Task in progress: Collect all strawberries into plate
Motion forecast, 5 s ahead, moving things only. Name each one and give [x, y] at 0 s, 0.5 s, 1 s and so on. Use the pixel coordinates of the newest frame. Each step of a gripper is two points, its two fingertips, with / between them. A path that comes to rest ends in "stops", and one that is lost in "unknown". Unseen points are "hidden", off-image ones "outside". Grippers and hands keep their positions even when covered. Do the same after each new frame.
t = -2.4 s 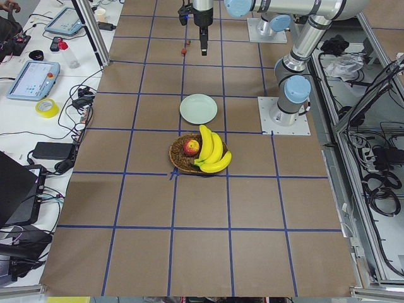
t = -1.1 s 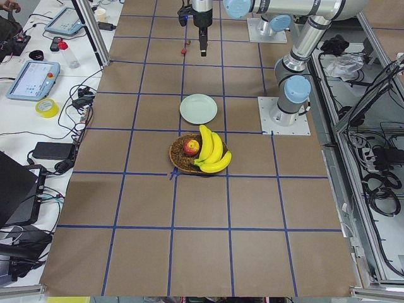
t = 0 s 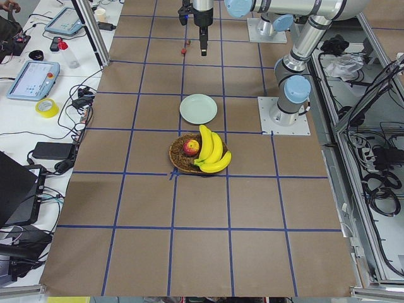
red strawberry: [184, 51] [184, 51] [184, 51] [184, 51] [184, 51] [183, 51] [183, 51] [195, 65] [200, 72] stops
robot's right gripper: [187, 15]/[189, 7] [184, 35]/[186, 27] [183, 47]/[185, 39] [182, 53]/[185, 45] [184, 55]/[186, 48] [185, 55]/[186, 52] [184, 54]/[186, 51] [195, 65]/[196, 63] [202, 76]/[203, 73] [201, 70]/[203, 64] [197, 50]/[200, 41]

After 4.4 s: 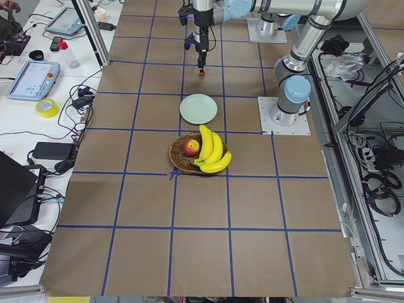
robot's right gripper: [201, 72]/[204, 66] [197, 52]/[200, 43] [201, 49]/[204, 41] [205, 52]/[207, 44] [205, 50]/[206, 47] [200, 50]/[201, 47] [197, 64]/[199, 60] [194, 71]/[196, 67] [188, 57]/[192, 50] [184, 40]/[187, 32] [187, 44]/[189, 37]

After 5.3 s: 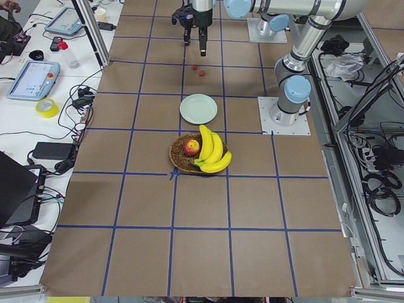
red strawberry: [188, 42] [188, 47] [187, 52] [189, 61] [191, 69] [192, 77] [191, 78] stops
robot's left gripper: [203, 57]/[203, 45] [203, 57]/[203, 45] [202, 57]/[202, 45] [200, 57]/[200, 45] [200, 57]/[200, 45] [200, 57]/[200, 45] [201, 57]/[200, 45] [201, 57]/[200, 46] [200, 60]/[200, 48] [194, 70]/[192, 58] [181, 78]/[180, 65]
robot's right gripper: [187, 46]/[189, 39] [186, 44]/[187, 41] [187, 52]/[188, 49] [194, 66]/[195, 64] [195, 73]/[196, 70] [194, 72]/[196, 66] [193, 57]/[196, 49] [188, 21]/[191, 13] outside outside outside

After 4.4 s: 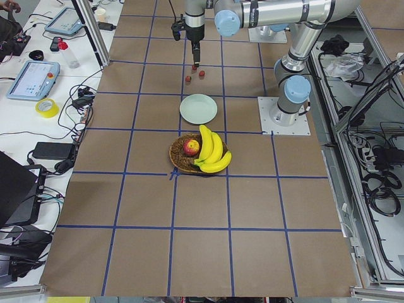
red strawberry: [188, 79] [188, 79] [188, 79] [188, 79] [188, 79] [188, 79] [185, 78] [181, 75] [186, 90] [193, 108] [189, 111]
robot's left gripper: [196, 69]/[194, 57] [182, 77]/[180, 64] [181, 82]/[178, 69] [183, 83]/[181, 70] [187, 84]/[184, 73] [191, 85]/[189, 76] [189, 82]/[188, 77] [181, 81]/[180, 77] [186, 98]/[184, 94] [197, 107]/[196, 103] [194, 103]/[190, 91]

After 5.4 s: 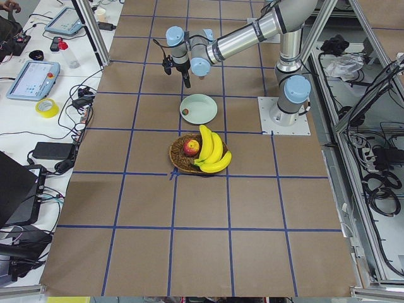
robot's left gripper: [189, 87]/[186, 74] [195, 80]/[192, 68] [200, 79]/[197, 69] [201, 78]/[199, 71] [200, 75]/[199, 72] [190, 71]/[190, 71] [198, 75]/[196, 70] [205, 74]/[201, 65] [207, 74]/[204, 67] [207, 74]/[205, 69] [204, 73]/[202, 69]

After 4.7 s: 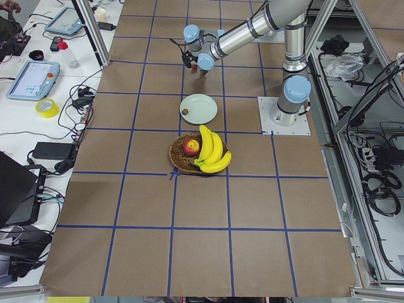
red strawberry: [203, 72] [197, 71] [195, 90] [196, 105] [200, 111] stops
robot's left gripper: [206, 73]/[204, 69] [199, 73]/[197, 70] [191, 88]/[189, 85] [199, 105]/[196, 101] [194, 99]/[188, 87] [189, 77]/[183, 65] [190, 69]/[183, 57] [191, 69]/[184, 58] [191, 67]/[184, 56] [192, 68]/[185, 57] [195, 72]/[188, 61]

